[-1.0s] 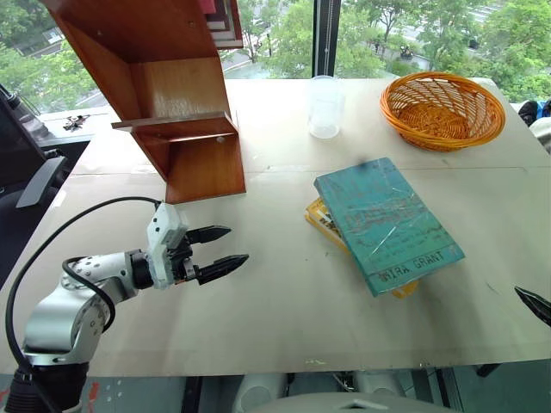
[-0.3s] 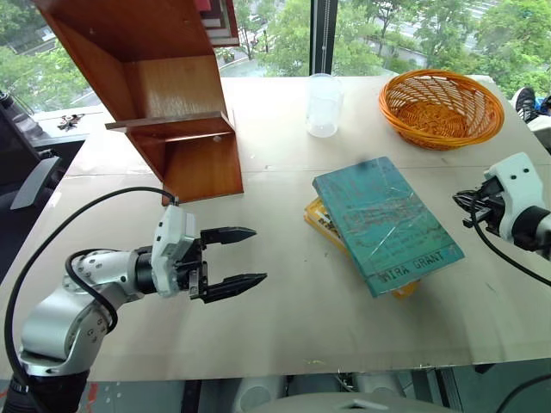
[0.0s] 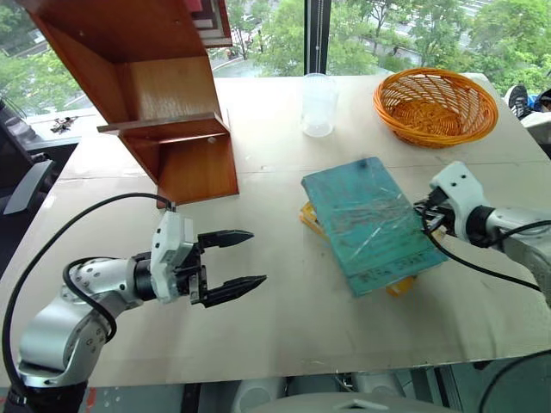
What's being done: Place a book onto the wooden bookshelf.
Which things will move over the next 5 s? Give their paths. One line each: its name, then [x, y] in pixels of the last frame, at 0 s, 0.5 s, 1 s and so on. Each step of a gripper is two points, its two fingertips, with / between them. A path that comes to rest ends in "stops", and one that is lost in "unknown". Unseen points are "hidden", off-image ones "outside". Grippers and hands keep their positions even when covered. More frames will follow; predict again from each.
teal paperback book: [370, 223] [355, 227] [343, 224] [346, 223] [338, 188] [324, 70] [225, 84] [170, 95] [183, 100] [195, 100] [195, 100]
left gripper: [254, 235]/[266, 277] [254, 233]/[273, 265] [288, 244]/[297, 238] [315, 233]/[324, 222] [307, 204]/[312, 197] [284, 103]/[291, 90] [218, 105]/[218, 83] [197, 112]/[198, 99] [245, 127]/[257, 151] [289, 186]/[301, 196] [243, 217]/[253, 227]
right gripper: [408, 209]/[412, 205] [397, 203]/[404, 199] [461, 274]/[486, 228] [462, 280]/[489, 232] [449, 264]/[477, 217] [450, 211]/[478, 166] [451, 192]/[477, 144] [451, 177]/[475, 127] [449, 166]/[473, 119] [438, 170]/[461, 117] [468, 242]/[496, 202]

